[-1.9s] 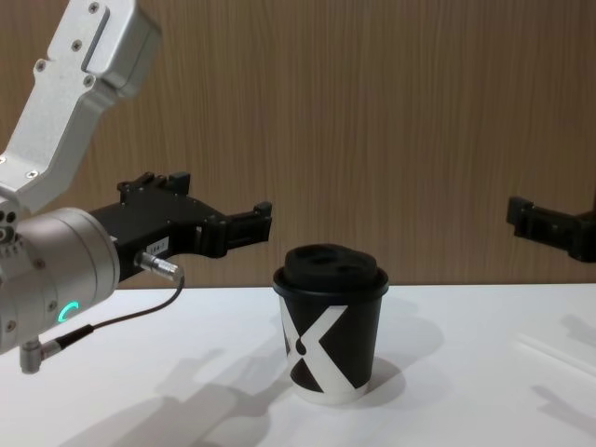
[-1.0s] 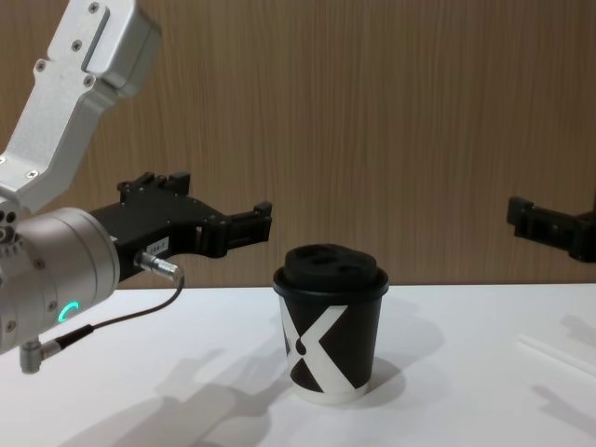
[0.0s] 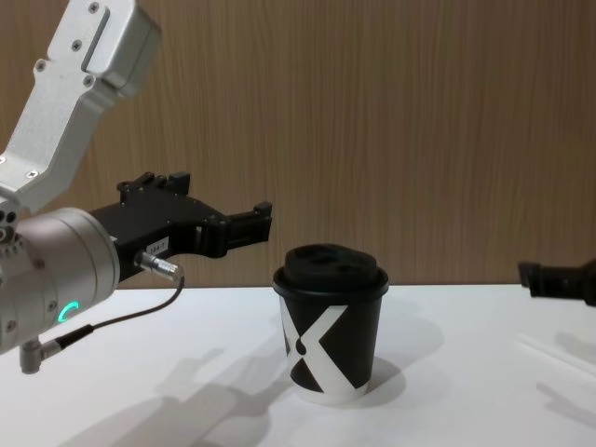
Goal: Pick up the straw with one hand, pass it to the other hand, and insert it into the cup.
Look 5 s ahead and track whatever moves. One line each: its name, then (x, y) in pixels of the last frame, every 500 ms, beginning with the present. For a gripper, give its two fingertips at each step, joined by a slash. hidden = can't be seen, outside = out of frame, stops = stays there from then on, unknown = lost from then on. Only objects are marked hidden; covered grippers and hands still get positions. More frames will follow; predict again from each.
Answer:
white straw: (567, 359) (567, 359) (567, 359) (567, 359) (567, 359) (567, 359) (567, 359) (567, 359) (566, 359) (577, 350) (583, 347)
right gripper: (525, 274)/(594, 259) (561, 317)/(594, 298) (592, 332)/(594, 314) outside outside outside outside outside outside outside outside

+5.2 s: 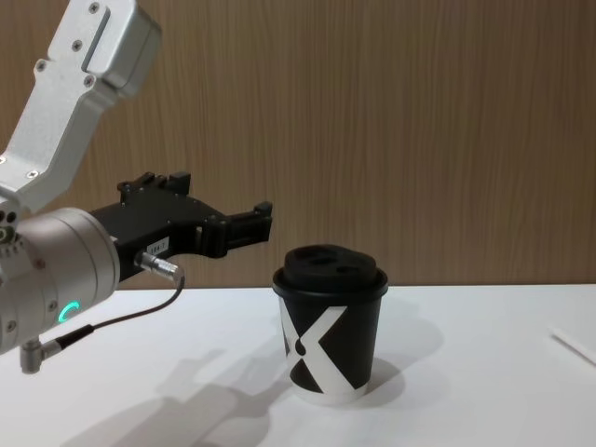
white straw: (581, 349) (574, 294) (529, 213) (485, 132) (441, 50) (333, 28) (294, 26) (292, 29) stops
right gripper: outside outside outside outside (431, 25)/(436, 31) (313, 0)/(318, 0) (276, 0)/(281, 0) stops

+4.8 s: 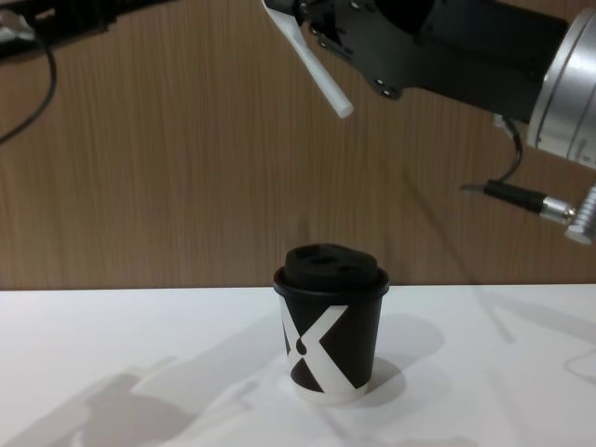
white straw: (292, 31) (292, 31) (292, 31) (292, 31) (292, 31) (292, 31) (292, 31) (292, 31) (292, 32) (275, 35) (258, 38)
left gripper: outside (98, 6)/(163, 0) (110, 4)/(171, 0) (137, 1)/(197, 0) outside outside outside outside outside outside outside
right gripper: (271, 0)/(277, 1) (271, 0)/(277, 1) (271, 0)/(277, 1) (271, 0)/(277, 1) (271, 0)/(277, 1) (271, 0)/(277, 1) (271, 0)/(277, 1) (271, 0)/(277, 1) (271, 0)/(277, 1) (266, 0)/(281, 13) (262, 0)/(285, 25)

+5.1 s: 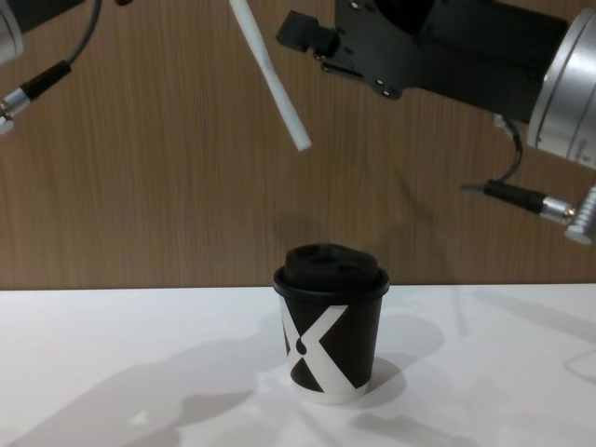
white straw: (254, 39) (253, 44) (251, 48) (257, 55) (273, 64) (289, 76) (302, 92) (316, 102) (325, 111) (328, 115) (333, 122)
left gripper: outside outside outside outside outside outside (294, 4)/(300, 4) (311, 15)/(318, 12) (322, 25)/(330, 21) (326, 30)/(333, 27) (331, 38)/(339, 34)
right gripper: (261, 0)/(286, 28) (291, 12)/(329, 55) (322, 24)/(371, 82) (344, 37)/(401, 102) (354, 52)/(412, 112) (361, 61)/(419, 119) stops

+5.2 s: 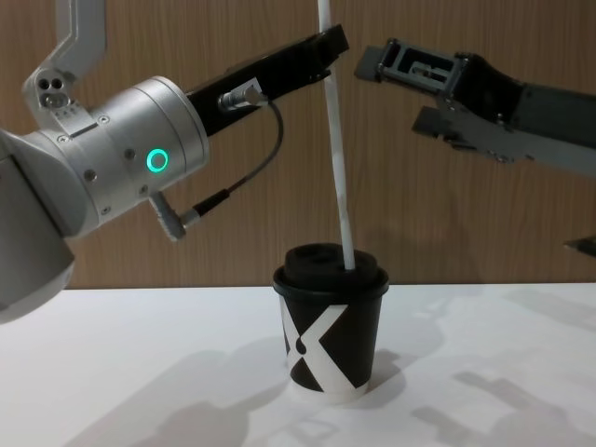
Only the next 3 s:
white straw: (335, 125) (335, 132) (342, 182) (353, 233) (362, 256) stops
left gripper: (334, 41)/(342, 37) (334, 48)/(342, 44) (334, 58)/(348, 53) (328, 66)/(361, 56) (304, 61)/(366, 43) (268, 47)/(344, 26) (250, 41)/(329, 21)
right gripper: (362, 62)/(420, 119) (362, 62)/(420, 119) (362, 62)/(420, 119) (362, 62)/(420, 119) (363, 59)/(421, 115) (367, 46)/(427, 93) (371, 34)/(436, 70)

